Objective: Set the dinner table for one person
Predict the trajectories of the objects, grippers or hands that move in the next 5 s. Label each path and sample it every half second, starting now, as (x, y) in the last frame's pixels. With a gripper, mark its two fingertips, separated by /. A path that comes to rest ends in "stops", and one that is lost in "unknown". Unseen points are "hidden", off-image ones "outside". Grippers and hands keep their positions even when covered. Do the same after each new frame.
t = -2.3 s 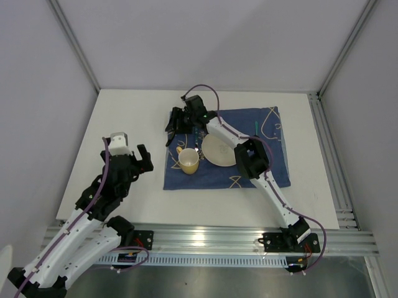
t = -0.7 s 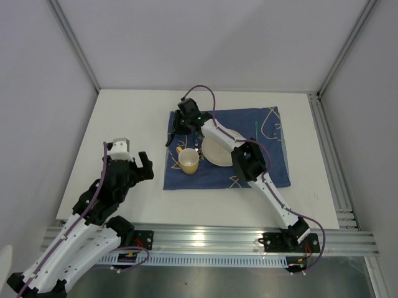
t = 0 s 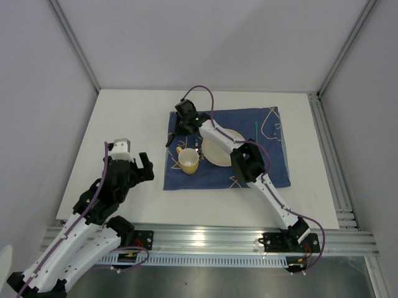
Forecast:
robot's left gripper: (129, 165)/(151, 163) (130, 166)/(152, 164) (130, 166)/(152, 164) (130, 166)/(153, 164) (131, 166)/(153, 164) (131, 166)/(154, 164) (131, 166)/(153, 164) (130, 158)/(153, 157) (145, 142)/(166, 155) (158, 126)/(173, 151) (163, 121)/(177, 146)
robot's right gripper: (175, 135)/(177, 135) (178, 137)/(179, 137) (181, 141)/(182, 141) (175, 143)/(177, 142) (166, 142)/(175, 141) (166, 142)/(174, 141) (170, 142)/(173, 141) (172, 140)/(183, 135) (177, 118)/(194, 109) (194, 118)/(214, 108) (198, 117)/(220, 107)

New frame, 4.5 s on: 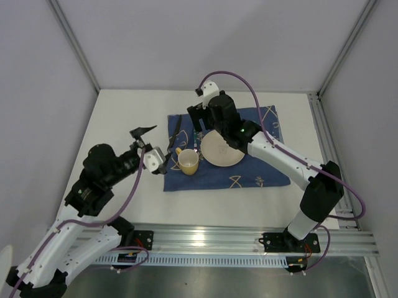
robot's left gripper: (158, 127)/(172, 151) (166, 120)/(179, 144) (174, 116)/(186, 123) (170, 128)/(182, 132) (166, 132)/(180, 135) (159, 126)/(175, 130) (150, 117)/(169, 120) (155, 127)/(173, 127) (157, 132)/(175, 132) (165, 133)/(183, 133) (166, 133)/(183, 133)
robot's right gripper: (195, 118)/(214, 108) (198, 117)/(220, 107) (204, 126)/(226, 115) (218, 124)/(242, 116) (236, 120)/(263, 114) (237, 126)/(263, 120) (236, 129)/(262, 122) (237, 130)/(262, 123) (237, 132)/(262, 124) (237, 134)/(262, 127) (237, 136)/(262, 129)

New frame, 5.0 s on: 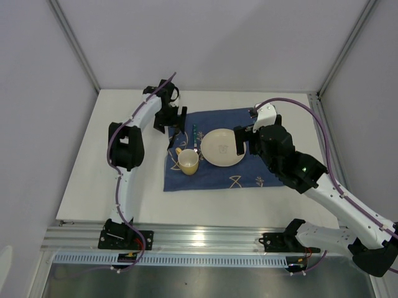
robot's left gripper: (166, 133)/(183, 133) (167, 134)/(184, 135) (168, 142)/(183, 142) (167, 143)/(182, 143) (160, 148)/(176, 148) (149, 137)/(167, 136) (141, 141)/(161, 140) (140, 172)/(162, 174) (135, 172)/(159, 175) (147, 186)/(170, 185) (151, 187)/(173, 185)
robot's right gripper: (238, 136)/(263, 129) (238, 138)/(263, 130) (239, 139)/(264, 132) (240, 139)/(265, 132) (238, 139)/(263, 132) (235, 143)/(259, 134) (238, 143)/(262, 135) (232, 156)/(254, 147) (233, 170)/(255, 159) (211, 158)/(231, 144) (192, 134)/(211, 124)

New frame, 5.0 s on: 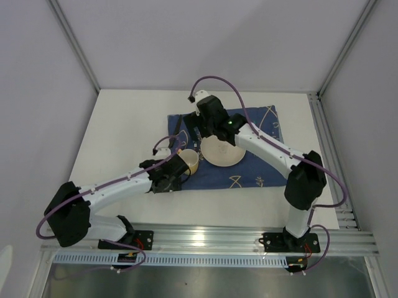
robot's left gripper: (151, 187)/(173, 185) (160, 177)/(178, 168) (161, 163)/(174, 150) (158, 154)/(171, 140) (154, 157)/(165, 142) (153, 152)/(164, 137) (150, 154)/(161, 138) (150, 156)/(161, 141) stops
robot's right gripper: (192, 134)/(211, 124) (175, 132)/(193, 125) (170, 139)/(187, 135) (167, 138)/(183, 137) (164, 141)/(178, 141) (160, 140)/(173, 140) (158, 141)/(170, 141) (161, 143)/(172, 142) (167, 145)/(179, 142) (164, 147)/(175, 145) (159, 144)/(169, 144)

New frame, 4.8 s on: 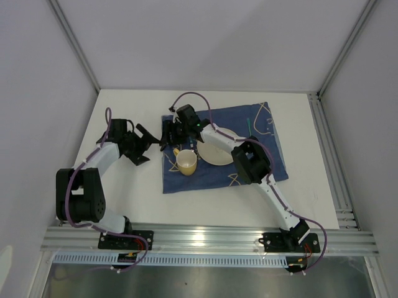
robot's left gripper: (149, 158)/(160, 142) (148, 156)/(159, 141) (148, 157)/(159, 142) (148, 160)/(160, 145) (148, 160)/(159, 145) (148, 161)/(159, 146) (146, 159)/(159, 146) (141, 160)/(156, 151) (139, 169)/(154, 160) (138, 171)/(154, 162) (140, 171)/(156, 163)
robot's right gripper: (160, 146)/(170, 145) (157, 143)/(167, 143) (156, 141)/(166, 142) (170, 142)/(172, 141) (178, 142)/(179, 142) (185, 142)/(191, 140) (196, 131)/(206, 128) (236, 157)/(236, 157) (240, 165)/(240, 165) (238, 173)/(238, 173) (254, 185)/(254, 185)

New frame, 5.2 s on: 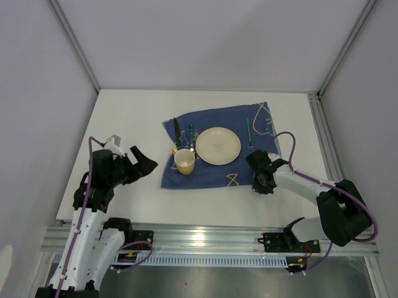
black knife: (177, 133) (177, 133) (177, 133) (177, 133) (178, 135) (180, 136) (186, 139) (190, 140) stops
blue cloth placemat: (222, 147) (222, 147) (222, 147) (222, 147) (226, 151) (231, 155) (240, 162) (243, 167) stops
yellow mug: (184, 161) (184, 161) (184, 161) (184, 161) (189, 164) (193, 167) (201, 174) stops
cream plate: (218, 146) (218, 146) (218, 146) (218, 146) (223, 150) (229, 154) (237, 161) (240, 165) stops
green-handled spoon: (192, 140) (192, 140) (192, 140) (192, 140) (196, 142) (201, 145) (210, 151) (213, 153) stops
teal fork: (249, 136) (249, 136) (249, 136) (249, 136) (255, 140) (261, 145) (272, 155) (275, 160) stops
robot's left gripper: (140, 171)/(156, 163) (141, 171)/(157, 163) (141, 171)/(157, 164) (142, 171)/(158, 164) (143, 171)/(159, 165) (144, 171)/(160, 165) (144, 171)/(161, 166) (145, 171)/(161, 166) (146, 170)/(162, 164) (144, 144)/(163, 137) (159, 142)/(179, 139)
robot's right gripper: (260, 192)/(260, 192) (255, 172)/(275, 178) (253, 182)/(269, 186) (250, 179)/(259, 181) (252, 177)/(252, 177) (265, 190)/(265, 190) (275, 197)/(275, 197) (271, 199)/(287, 203) (260, 179)/(277, 183) (251, 160)/(267, 165) (252, 158)/(268, 161)

